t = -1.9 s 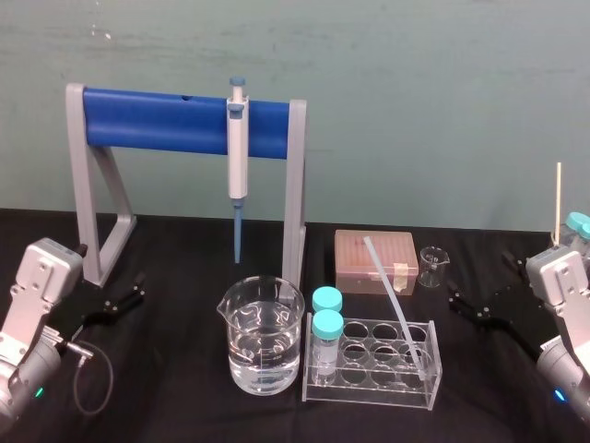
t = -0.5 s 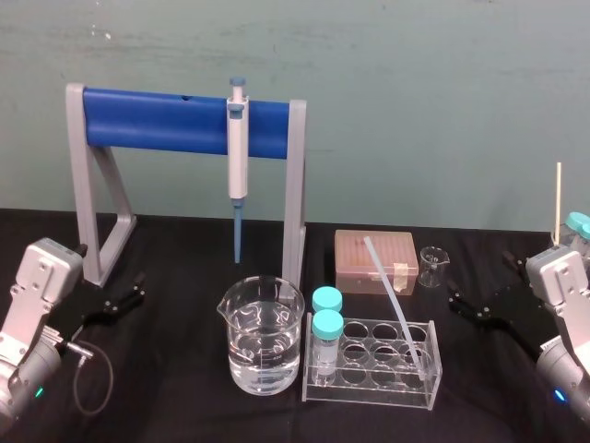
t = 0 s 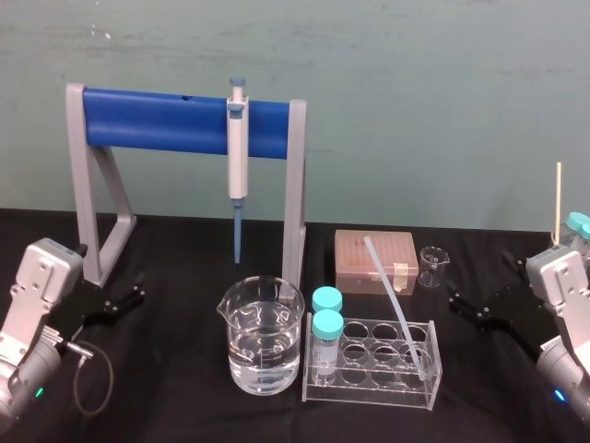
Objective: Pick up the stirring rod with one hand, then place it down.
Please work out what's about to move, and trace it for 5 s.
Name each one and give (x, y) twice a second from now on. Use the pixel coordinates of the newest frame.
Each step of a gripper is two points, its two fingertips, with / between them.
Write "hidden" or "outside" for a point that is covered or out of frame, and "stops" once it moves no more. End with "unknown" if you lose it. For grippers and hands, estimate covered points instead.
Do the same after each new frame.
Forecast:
robot's right gripper: (450, 280)/(501, 254) (450, 280)/(501, 254) (442, 254)/(497, 226) (410, 257)/(463, 222) (375, 258)/(422, 225) (358, 261)/(400, 233) (351, 263)/(390, 237) (352, 263)/(389, 240) (350, 268)/(386, 245) (350, 269)/(387, 246) (353, 266)/(382, 248)

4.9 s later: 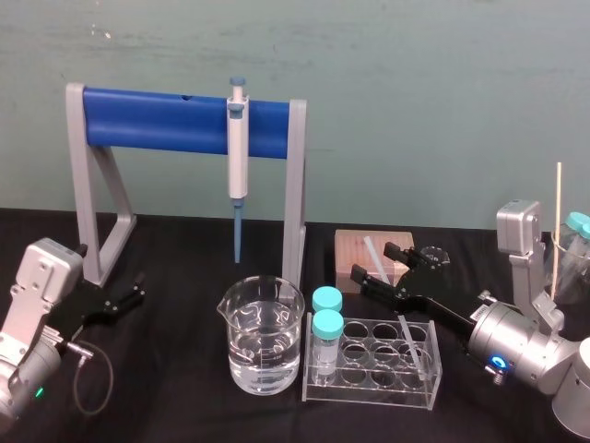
translucent white stirring rod: (395, 308) (398, 308) (400, 304) (402, 285) (403, 266) (414, 239) (437, 220) (447, 229) stops
robot's right gripper: (352, 267)/(384, 247) (361, 261)/(376, 252) (370, 259)/(373, 257) (370, 259)/(373, 257) (373, 231)/(376, 228) (389, 189)/(393, 186) (426, 166)/(431, 163) (433, 181)/(438, 179) stops

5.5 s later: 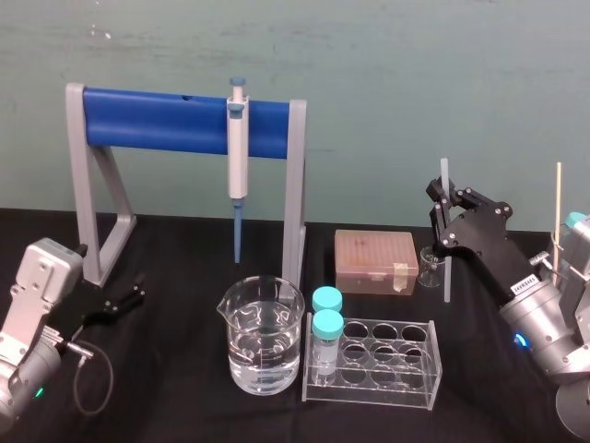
translucent white stirring rod: (447, 231) (447, 231) (447, 231) (447, 231) (447, 231) (443, 233) (428, 240) (414, 249) (411, 254) (408, 260) (405, 266)
robot's right gripper: (433, 180)/(437, 178) (433, 180)/(437, 178) (433, 180)/(437, 178) (433, 180)/(437, 178) (433, 180)/(437, 178) (429, 182)/(434, 179) (413, 190)/(418, 187) (389, 202)/(394, 199) (384, 207)/(388, 204) (385, 212)/(390, 209) (386, 218)/(390, 215)

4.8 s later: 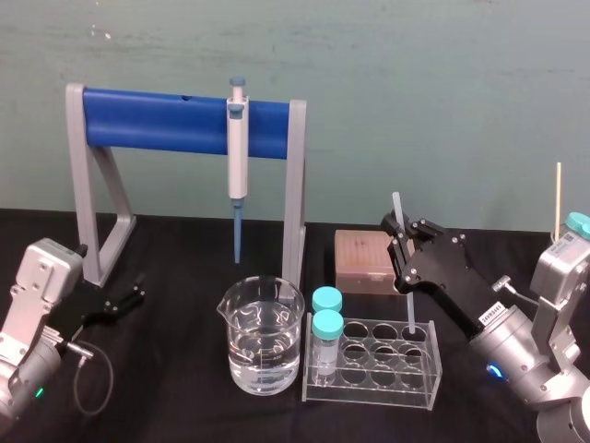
translucent white stirring rod: (406, 263) (405, 271) (404, 274) (405, 281) (407, 289) (406, 293) (405, 295) (402, 296) (397, 302) (397, 308) (397, 308)
robot's right gripper: (386, 215)/(390, 212) (384, 223)/(388, 220) (384, 226)/(388, 223) (384, 233)/(388, 231) (387, 240)/(391, 238) (385, 245)/(389, 243) (384, 248)/(388, 245) (383, 247)/(388, 244) (370, 251)/(395, 236) (361, 257)/(405, 231) (362, 257)/(405, 230)

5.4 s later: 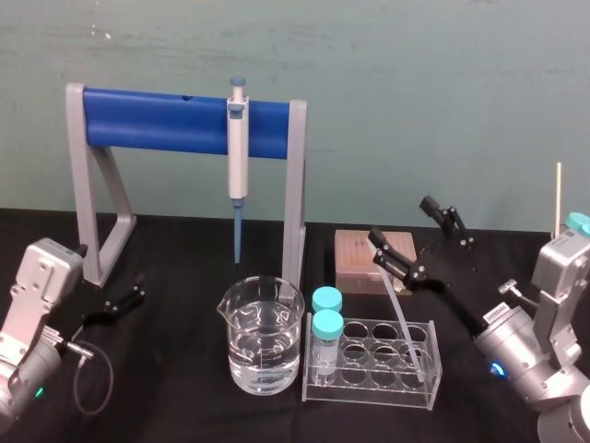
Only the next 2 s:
robot's right gripper: (373, 226)/(422, 199) (422, 214)/(476, 196) (428, 260)/(479, 244) stops

